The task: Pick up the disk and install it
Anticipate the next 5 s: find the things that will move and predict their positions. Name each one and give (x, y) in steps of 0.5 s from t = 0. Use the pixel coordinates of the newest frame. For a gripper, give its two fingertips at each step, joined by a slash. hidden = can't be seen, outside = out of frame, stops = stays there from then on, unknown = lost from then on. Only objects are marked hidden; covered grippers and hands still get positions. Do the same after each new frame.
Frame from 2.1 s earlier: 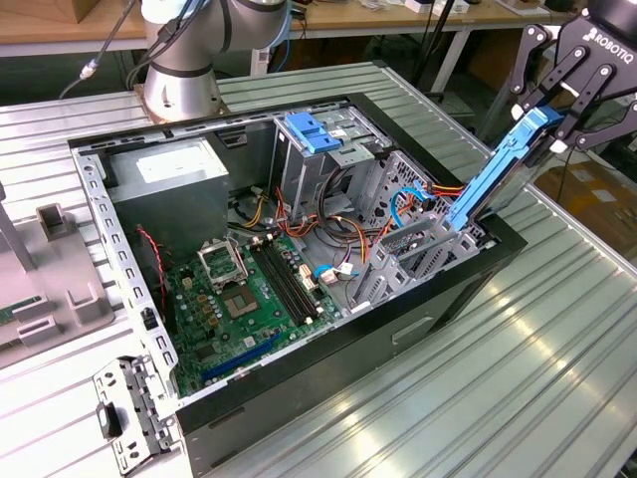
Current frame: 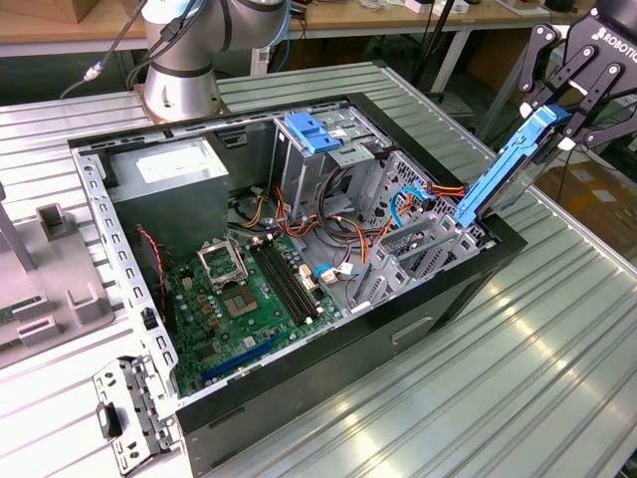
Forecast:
hard disk in blue caddy: (515, 164) (506, 168) (497, 171) (487, 175) (478, 178) (470, 180) (462, 182) (455, 184) (449, 186) (443, 189) (441, 193)
gripper: (521, 139)/(540, 156) (514, 141)/(534, 159) (505, 145)/(525, 163) (493, 149)/(513, 168) (484, 152)/(504, 172) (474, 153)/(495, 173) (467, 153)/(487, 172) (460, 154)/(480, 173) (453, 162)/(472, 181) (448, 164)/(467, 183) (445, 168)/(464, 187)

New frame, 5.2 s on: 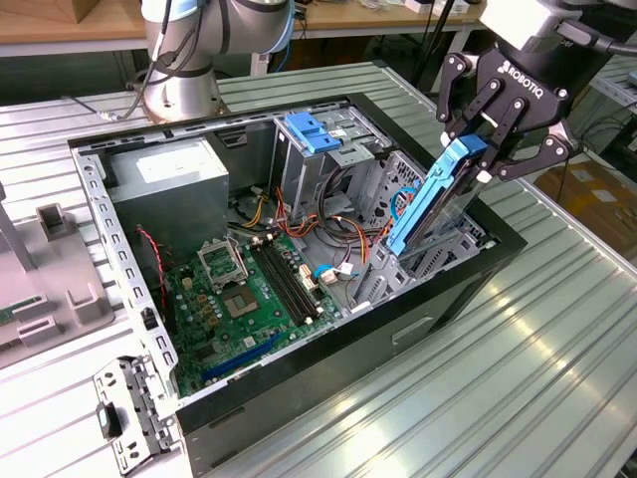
hard disk in blue caddy: (440, 194) (438, 195) (437, 197) (435, 198) (433, 203) (430, 207) (427, 212) (419, 225) (412, 239) (405, 253) (402, 258)
gripper: (444, 169)/(463, 188) (442, 172)/(461, 190) (440, 172)/(459, 190) (438, 175)/(457, 194) (435, 182)/(453, 200) (432, 186)/(450, 204) (431, 188)/(448, 207) (431, 189)/(448, 207) (431, 189)/(448, 207) (427, 184)/(453, 211) (427, 184)/(453, 211)

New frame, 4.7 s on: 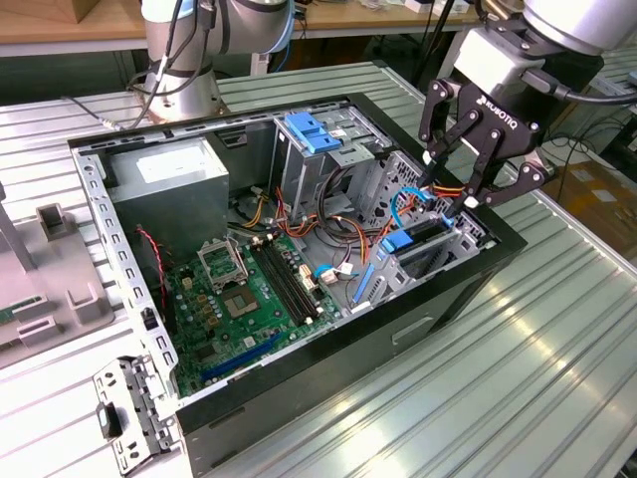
gripper: (427, 184)/(453, 211) (429, 187)/(450, 209) (434, 194)/(443, 203) (439, 198)/(439, 199) (439, 198)/(439, 199) (439, 198)/(440, 199) (442, 197)/(442, 198) (444, 196)/(444, 197) (448, 195)/(449, 195) (457, 192)/(458, 192) (455, 187)/(471, 204)

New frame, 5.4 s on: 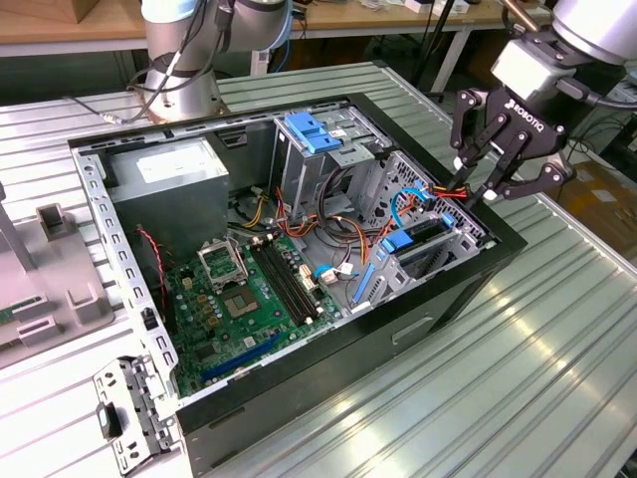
gripper: (456, 187)/(472, 204) (457, 187)/(473, 204) (459, 187)/(475, 204) (461, 187)/(477, 204) (463, 187)/(479, 204) (466, 187)/(482, 203) (470, 186)/(486, 201) (475, 184)/(491, 200) (478, 183)/(494, 199) stops

